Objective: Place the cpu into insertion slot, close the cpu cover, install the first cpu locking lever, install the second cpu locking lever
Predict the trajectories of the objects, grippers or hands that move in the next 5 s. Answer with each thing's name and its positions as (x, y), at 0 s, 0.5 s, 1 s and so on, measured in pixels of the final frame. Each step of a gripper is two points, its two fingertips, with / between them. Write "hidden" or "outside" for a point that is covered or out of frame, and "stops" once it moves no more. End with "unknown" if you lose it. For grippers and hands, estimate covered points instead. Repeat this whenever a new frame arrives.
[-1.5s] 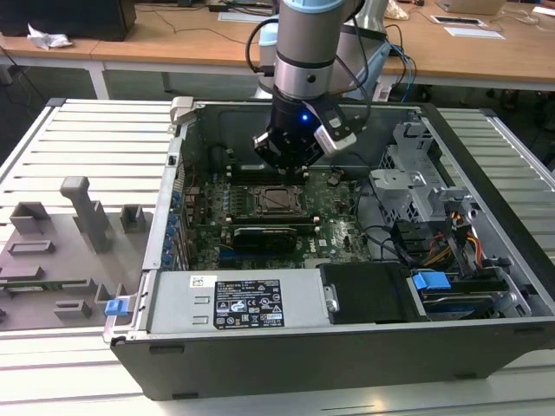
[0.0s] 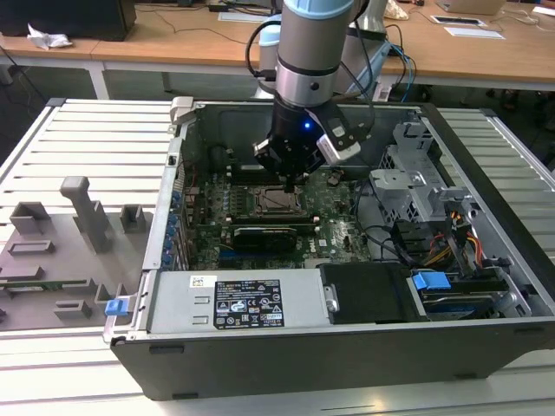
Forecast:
metal CPU locking lever: (297, 202) (295, 203) (294, 203) (292, 204) (289, 205) (286, 206) (283, 208) (281, 209) stops
gripper: (289, 190)/(289, 190) (289, 195)/(288, 195) (289, 199)/(289, 199) (289, 202)/(288, 202) (275, 203)/(275, 203) (269, 206)/(269, 206) (268, 207)/(268, 207) (267, 211)/(266, 211) (265, 212)/(264, 212) stops

